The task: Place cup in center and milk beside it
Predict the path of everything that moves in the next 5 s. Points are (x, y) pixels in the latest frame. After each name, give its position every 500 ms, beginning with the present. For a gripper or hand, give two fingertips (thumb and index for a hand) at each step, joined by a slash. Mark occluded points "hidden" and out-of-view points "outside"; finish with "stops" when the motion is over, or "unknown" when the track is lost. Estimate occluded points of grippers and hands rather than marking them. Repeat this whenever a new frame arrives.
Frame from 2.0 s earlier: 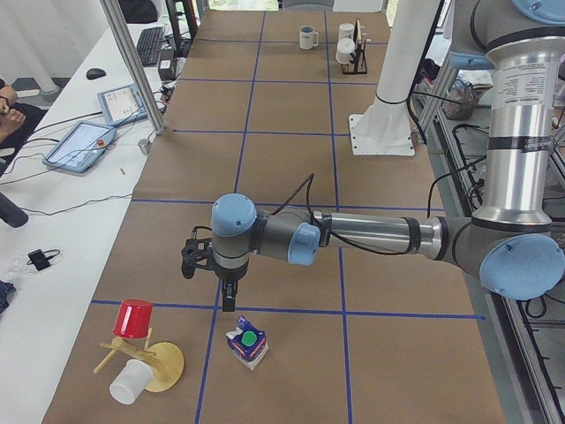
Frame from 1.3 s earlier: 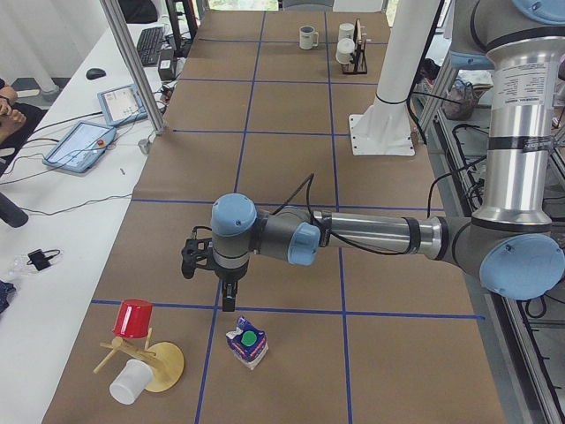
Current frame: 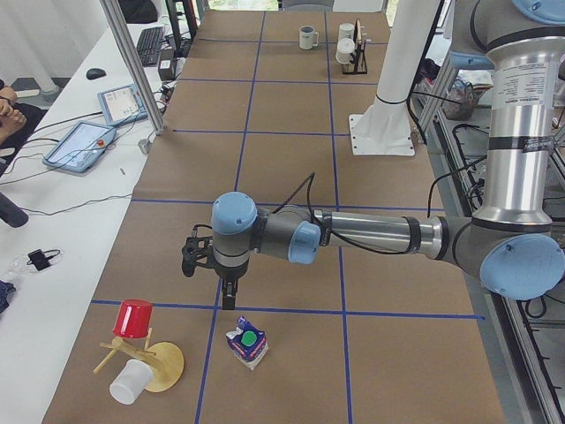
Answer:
left gripper: (229, 309)/(230, 298) (229, 310)/(230, 299) (229, 311)/(230, 300) (229, 311)/(231, 300) (230, 311)/(232, 301) (232, 314)/(234, 303) (234, 318)/(236, 306) stops
right gripper: outside outside outside outside outside outside (297, 18)/(297, 14) (299, 22)/(299, 18) (303, 26)/(303, 23) stops
hand on the left: (19, 115)/(25, 118) (18, 115)/(24, 118) (19, 114)/(26, 118) (20, 113)/(29, 117) (22, 111)/(32, 116) (23, 113)/(33, 117) (24, 114)/(35, 119) stops
hand on the right: (7, 106)/(9, 112) (6, 106)/(8, 112) (7, 105)/(9, 111) (8, 104)/(11, 110) (9, 103)/(13, 109) (11, 103)/(16, 110) (13, 104)/(19, 112) (15, 105)/(21, 113) (14, 106)/(20, 114) (12, 107)/(18, 114) (11, 107)/(15, 114)

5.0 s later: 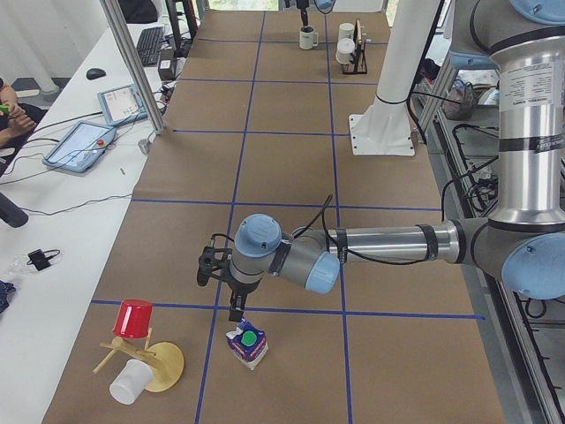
white mug: (308, 37) (302, 37) (296, 37) (271, 42) (242, 51) (247, 88) (247, 102) (247, 115) stops
left gripper: (235, 321)/(237, 309) (237, 320)/(239, 309) (240, 320)/(241, 309) (241, 319)/(242, 309) (241, 319)/(243, 309) (243, 324)/(244, 313) (243, 325)/(245, 314) (243, 326)/(245, 315) (241, 311)/(243, 301) (237, 313)/(243, 303) (232, 335)/(243, 323)
right gripper: (305, 29)/(305, 26) (300, 29)/(300, 26) (294, 28)/(294, 26) (269, 33)/(269, 30) (241, 42)/(241, 39) (245, 80)/(245, 76) (246, 93)/(246, 89) (247, 105)/(247, 102) (244, 103)/(244, 98) (243, 95)/(244, 90) (245, 91)/(245, 86)

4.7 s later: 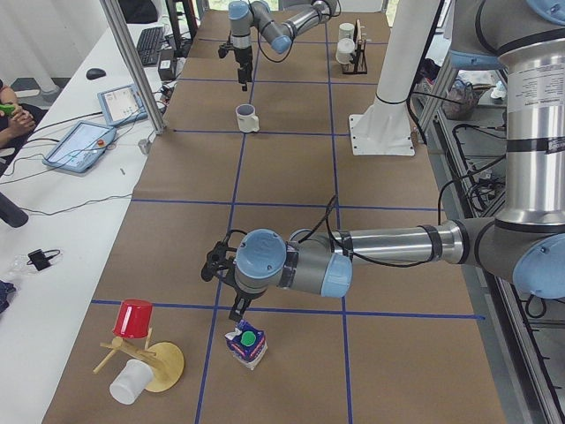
milk carton with green cap: (248, 344) (248, 344) (248, 344) (248, 344) (248, 344) (248, 344) (246, 338) (234, 298) (221, 257) (210, 217) (219, 175)
left gripper: (234, 321)/(243, 310) (231, 349)/(243, 335) (227, 357)/(240, 342) (223, 360)/(237, 345) (224, 360)/(236, 345) (224, 359)/(236, 345) (223, 352)/(234, 339) (213, 304)/(223, 291) (204, 255)/(211, 244) (196, 207)/(201, 197) (208, 164)/(212, 156)

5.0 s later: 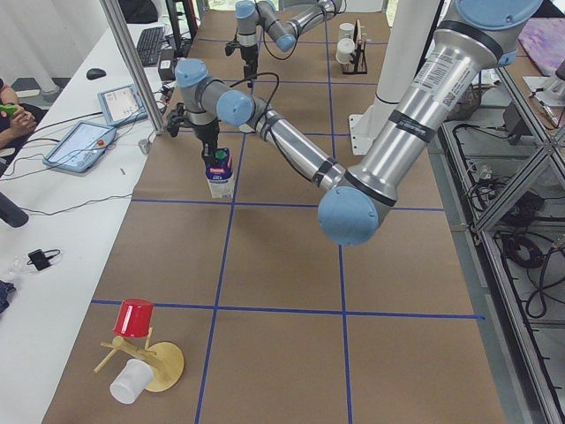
milk carton with green cap: (220, 173) (238, 143) (249, 123) (248, 124) stops
left gripper: (208, 163)/(213, 155) (230, 131)/(233, 125) (244, 110)/(245, 105) (241, 110)/(242, 105) (239, 110)/(240, 104) (235, 121)/(236, 116) (228, 168)/(228, 161) (221, 214)/(221, 206) (221, 252)/(222, 243) (231, 279)/(231, 268) (240, 305)/(241, 294)
right gripper: (250, 88)/(251, 84) (250, 88)/(251, 83) (251, 87)/(251, 83) (250, 87)/(251, 82) (250, 86)/(251, 82) (250, 81)/(251, 77) (253, 65)/(253, 60) (255, 48)/(255, 43) (257, 35)/(257, 31) (258, 28)/(259, 24) (260, 20)/(260, 17)

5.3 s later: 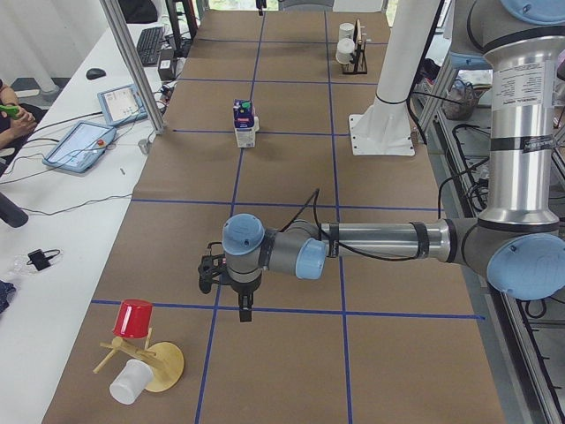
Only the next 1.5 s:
hand on the right: (13, 106)/(19, 112) (20, 107)/(26, 113) (26, 109)/(33, 114) (29, 110)/(37, 115)

